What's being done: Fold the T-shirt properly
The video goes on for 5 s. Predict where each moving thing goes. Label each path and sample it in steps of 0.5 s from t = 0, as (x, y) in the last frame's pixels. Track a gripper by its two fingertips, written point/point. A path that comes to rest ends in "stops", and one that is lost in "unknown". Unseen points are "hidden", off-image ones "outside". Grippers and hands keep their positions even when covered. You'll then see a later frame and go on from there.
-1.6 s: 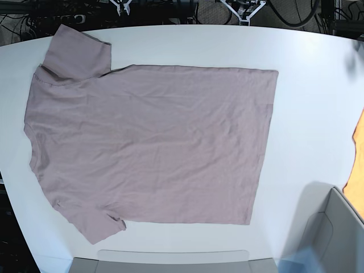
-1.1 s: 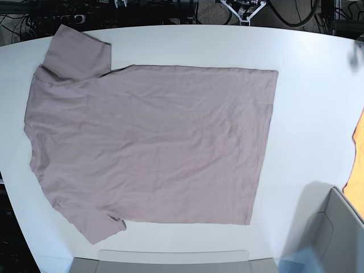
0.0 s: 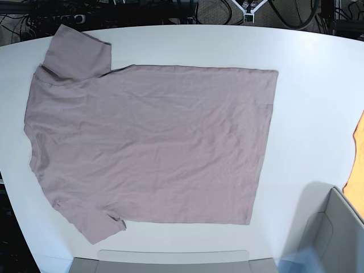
robot's left gripper: (245, 0)/(245, 0) outside outside (277, 11)/(277, 11) (269, 57)/(269, 57) (263, 64)/(257, 63) (261, 66)/(255, 64) (254, 68)/(248, 67) (265, 72)/(254, 73) (278, 83)/(269, 86) (268, 73)/(260, 76)
robot's right gripper: outside outside outside (78, 31)/(78, 31) (76, 78)/(76, 79) (79, 77)/(68, 76) (46, 62)/(39, 58) (48, 64)/(42, 60) (62, 65)/(57, 61) stops

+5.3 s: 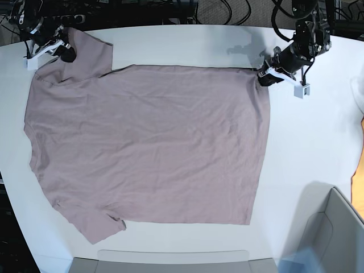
mauve T-shirt: (142, 141) (146, 129) (148, 132) (150, 135) (151, 138) (151, 141) (151, 141) (151, 141) (153, 138) (159, 125) (166, 108)
robot's left gripper: (262, 73)/(259, 74) (279, 68)/(279, 68) (293, 67)/(292, 67) (291, 97)/(290, 97) (281, 116)/(281, 116) (280, 132)/(280, 132) (284, 132)/(279, 135) (245, 122)/(245, 122) (246, 103)/(246, 103) (263, 71)/(263, 71) (274, 49)/(273, 49)
robot's right gripper: (71, 60)/(70, 60) (50, 60)/(49, 60) (41, 60)/(40, 59) (45, 92)/(44, 92) (59, 118)/(58, 118) (60, 136)/(60, 136) (71, 143)/(58, 143) (56, 134)/(56, 134) (68, 118)/(68, 118) (75, 92)/(75, 92) (80, 83)/(79, 83)

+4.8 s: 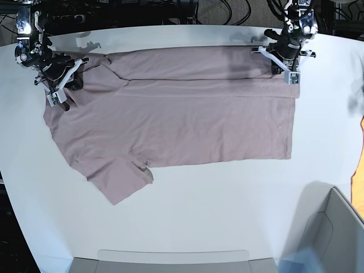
mauve T-shirt: (165, 110) (167, 105) (169, 101) (169, 101) (169, 99) stops
robot's left gripper: (270, 51)/(269, 51) (281, 46)/(280, 46) (286, 69)/(286, 69) (287, 82)/(287, 82) (288, 83)/(287, 83) (285, 85)/(285, 85) (284, 85)/(284, 85) (283, 85)/(283, 85) (281, 86)/(281, 86) (282, 90)/(282, 90) (282, 91)/(282, 91)
robot's right gripper: (79, 85)/(79, 85) (81, 82)/(81, 82) (59, 98)/(59, 98) (76, 154)/(76, 154) (77, 125)/(77, 125) (72, 134)/(63, 137) (83, 167)/(74, 170) (96, 172)/(86, 174) (79, 171)/(69, 172) (97, 168)/(87, 169) (103, 166)/(94, 168)

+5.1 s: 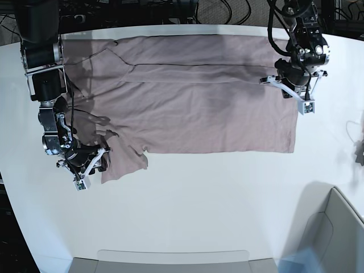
mauve T-shirt: (169, 97) (169, 97) (170, 97) (171, 97) (172, 99) (173, 100) (173, 100) (173, 100) (173, 100) (172, 93) (171, 83)
robot's left gripper: (282, 91)/(282, 91) (280, 91)/(280, 91) (281, 101)/(281, 101) (293, 144)/(283, 144) (294, 142)/(284, 142) (289, 140)/(286, 140) (293, 132)/(293, 132) (296, 141)/(295, 141) (304, 137)/(303, 137) (305, 123)/(304, 123) (309, 105)/(308, 105)
robot's right gripper: (103, 168)/(93, 171) (103, 171)/(93, 173) (108, 165)/(99, 168) (109, 166)/(99, 168) (105, 165)/(96, 167) (104, 165)/(97, 167) (102, 167)/(102, 167) (99, 175)/(98, 175) (93, 173)/(93, 173) (84, 163)/(84, 163) (68, 141)/(67, 141)

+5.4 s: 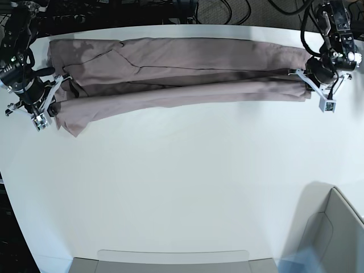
mauve T-shirt: (171, 75) (169, 73) (169, 73) (170, 74) (174, 77) (185, 77) (185, 76) (186, 77) (183, 78) (181, 78) (179, 78)
robot's left gripper: (307, 84)/(306, 83) (305, 73)/(304, 72) (306, 72)/(297, 71) (294, 72)/(287, 72) (295, 72)/(294, 72) (311, 71)/(308, 71) (321, 69)/(314, 69) (313, 70)/(305, 69) (292, 73)/(290, 73) (316, 87)/(315, 86) (287, 83)/(286, 83)
robot's right gripper: (53, 114)/(53, 114) (68, 78)/(68, 79) (79, 76)/(67, 83) (85, 76)/(73, 84) (83, 82)/(71, 89) (83, 86)/(70, 93) stops

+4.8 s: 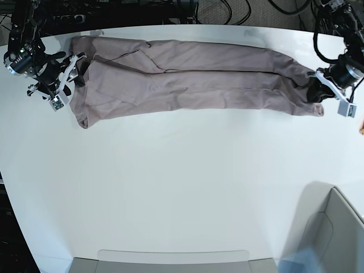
mauve T-shirt: (183, 78) (173, 78) (164, 78) (157, 77) (157, 77) (159, 77) (155, 83) (140, 96) (147, 99) (156, 97) (158, 97)
robot's left gripper: (310, 93)/(309, 93) (235, 80)/(233, 79) (200, 77)/(198, 76) (191, 76)/(187, 74) (196, 75)/(196, 75) (196, 75)/(196, 75) (196, 74)/(196, 74) (197, 62)/(197, 62) (239, 60)/(239, 60) (245, 61)/(245, 61) (245, 59)/(245, 59)
robot's right gripper: (82, 86)/(70, 93) (83, 87)/(70, 94) (83, 83)/(71, 90) (82, 85)/(70, 92) (63, 82)/(54, 83) (93, 84)/(86, 85) (114, 87)/(111, 88) (68, 119)/(66, 119) (130, 119)/(128, 121) (174, 98)/(172, 101) (200, 84)/(193, 98)

